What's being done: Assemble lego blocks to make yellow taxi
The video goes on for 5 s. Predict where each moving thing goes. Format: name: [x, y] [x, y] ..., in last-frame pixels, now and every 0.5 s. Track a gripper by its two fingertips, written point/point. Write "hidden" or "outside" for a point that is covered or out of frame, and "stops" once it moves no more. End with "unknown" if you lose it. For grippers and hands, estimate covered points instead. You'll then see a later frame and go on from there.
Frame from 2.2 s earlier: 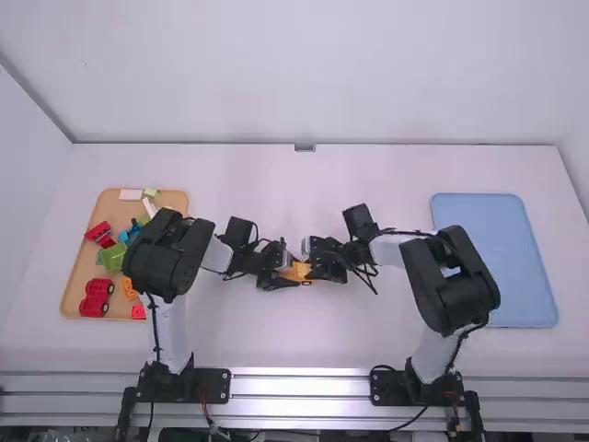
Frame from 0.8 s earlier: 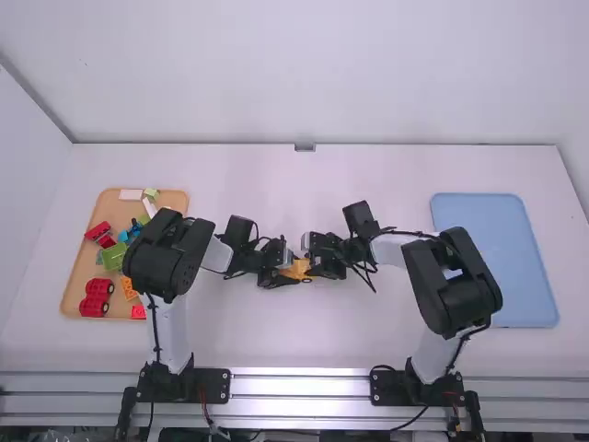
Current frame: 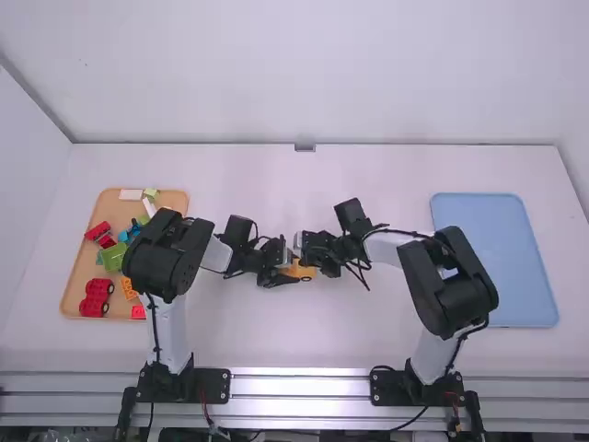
robot's left gripper: [299, 260]/[299, 281] [300, 259]/[299, 282] [288, 245]/[293, 278] [221, 205]/[253, 232] [153, 223]/[197, 214] [108, 232]/[155, 210] [54, 242]/[93, 209] [120, 195]/[156, 184] [154, 192]/[181, 193] [156, 206]/[175, 208] [160, 215]/[176, 217]
robot's right gripper: [302, 264]/[302, 264] [314, 268]/[315, 245] [309, 236]/[314, 200] [296, 238]/[301, 201] [261, 237]/[265, 197] [256, 226]/[262, 186] [265, 215]/[276, 177] [269, 212]/[280, 174] [282, 205]/[296, 170] [289, 202]/[304, 168] [289, 203]/[303, 169]

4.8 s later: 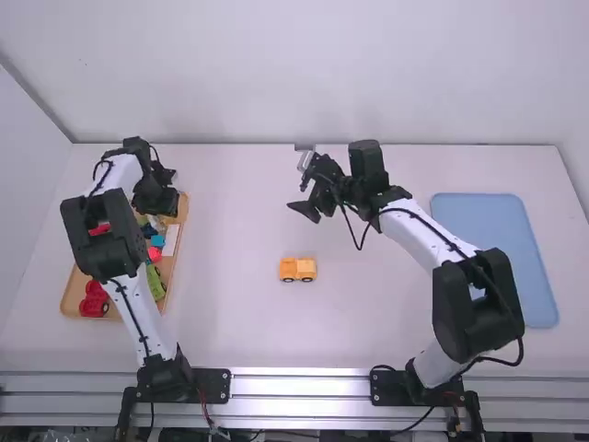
small yellow lego block: [167, 215] hidden hidden hidden [213, 183] hidden hidden hidden [301, 211] [308, 211] [306, 213]
robot's left gripper: [158, 213]/[176, 215] [161, 218]/[175, 220] [166, 221]/[173, 222] [163, 194]/[170, 195] [203, 184]/[210, 188] [249, 206]/[256, 211] [258, 206]/[265, 210] [290, 206]/[296, 210] [294, 205]/[301, 209] [279, 196]/[313, 214] [280, 193]/[294, 222]
robot's right gripper: [289, 204]/[303, 170] [289, 204]/[303, 170] [289, 203]/[303, 169] [288, 200]/[304, 167] [295, 186]/[317, 160] [283, 200]/[292, 183] [289, 199]/[300, 173] [287, 203]/[299, 185] [287, 201]/[293, 192] [292, 196]/[296, 190] [302, 205]/[302, 197]

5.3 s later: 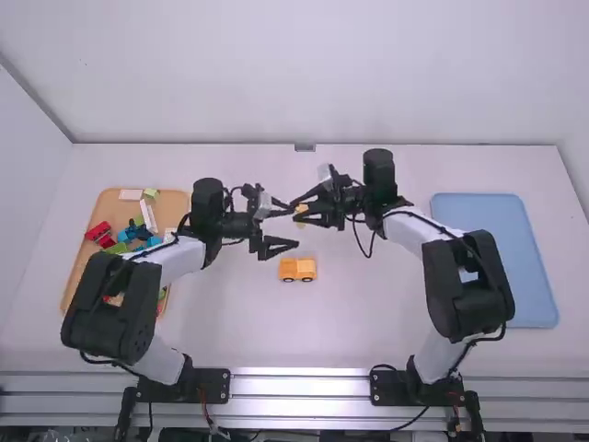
small yellow lego block: [301, 215] [295, 217] [294, 217] [292, 219] [267, 231] [264, 248] [261, 266] [260, 276] [260, 275] [260, 274] [264, 268]
robot's left gripper: [295, 210]/[298, 243] [298, 214]/[300, 235] [300, 215]/[301, 226] [297, 218]/[299, 227] [262, 233]/[268, 241] [260, 269]/[258, 279] [262, 257]/[258, 290] [256, 242]/[255, 277] [255, 248]/[258, 283] [260, 263]/[260, 282] [262, 267]/[262, 276]
robot's right gripper: [294, 215]/[292, 206] [288, 218]/[286, 209] [287, 218]/[285, 208] [292, 215]/[291, 180] [325, 194]/[351, 180] [329, 194]/[356, 181] [329, 194]/[356, 181] [324, 198]/[347, 175] [322, 204]/[342, 178] stops

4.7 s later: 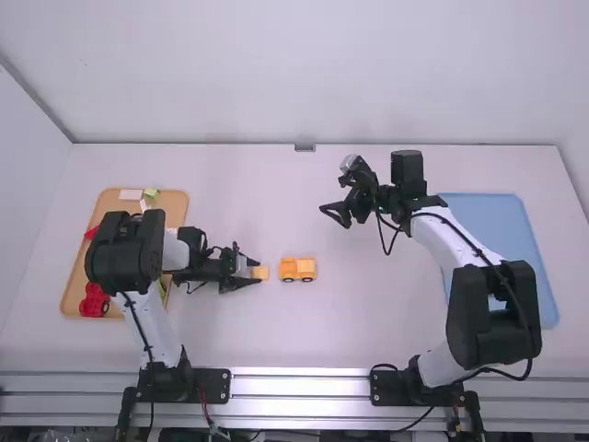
small yellow lego block: [260, 273] [267, 266] [273, 259] [279, 260] [284, 262] [289, 261] [292, 260] stops
robot's left gripper: [261, 265]/[261, 281] [260, 264]/[261, 274] [273, 255]/[274, 265] [279, 260]/[280, 270] [283, 258]/[284, 268] [292, 262]/[292, 272] [293, 254]/[293, 264] [295, 258]/[294, 267] stops
robot's right gripper: [321, 207]/[339, 180] [324, 206]/[343, 180] [320, 249]/[328, 215] [305, 285]/[307, 251] [298, 281]/[301, 248] [296, 275]/[298, 257] [304, 280]/[305, 253] [304, 278]/[304, 252] [304, 274]/[304, 256] stops

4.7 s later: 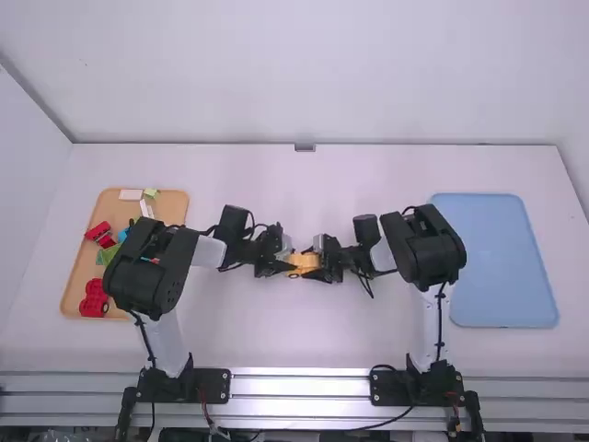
yellow lego car base: [304, 266] [302, 266] [301, 266] [301, 266] [301, 266] [301, 266] [301, 266] [300, 264] [306, 262] [314, 262] [315, 262]
robot's left gripper: [296, 252]/[297, 267] [296, 256]/[297, 265] [297, 247]/[298, 267] [294, 260]/[294, 260] [296, 266]/[296, 266] [293, 259]/[293, 259] [296, 265]/[296, 265] [282, 223]/[288, 253] [247, 198]/[264, 234] [247, 207]/[263, 241] [222, 194]/[253, 213]
robot's right gripper: [302, 273]/[302, 255] [301, 273]/[301, 255] [301, 273]/[301, 255] [301, 273]/[301, 255] [301, 273]/[301, 254] [301, 273]/[301, 255] [301, 274]/[301, 255] [300, 272]/[301, 254] [307, 272]/[310, 250] [330, 282]/[338, 250] [308, 240]/[314, 201]

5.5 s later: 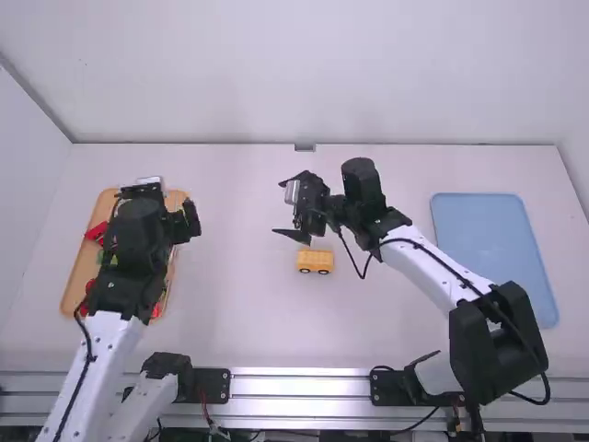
robot's left gripper: [142, 210]/[188, 202] [77, 248]/[122, 217] [47, 280]/[74, 241] [99, 267]/[125, 246] [112, 286]/[131, 272] [117, 289]/[134, 275] [118, 294]/[134, 281] [121, 296]/[137, 283] [122, 297]/[139, 287] [126, 296]/[141, 288] [129, 295]/[139, 289]
robot's right gripper: [274, 228]/[280, 186] [259, 220]/[260, 179] [261, 215]/[263, 175] [261, 212]/[265, 172] stops

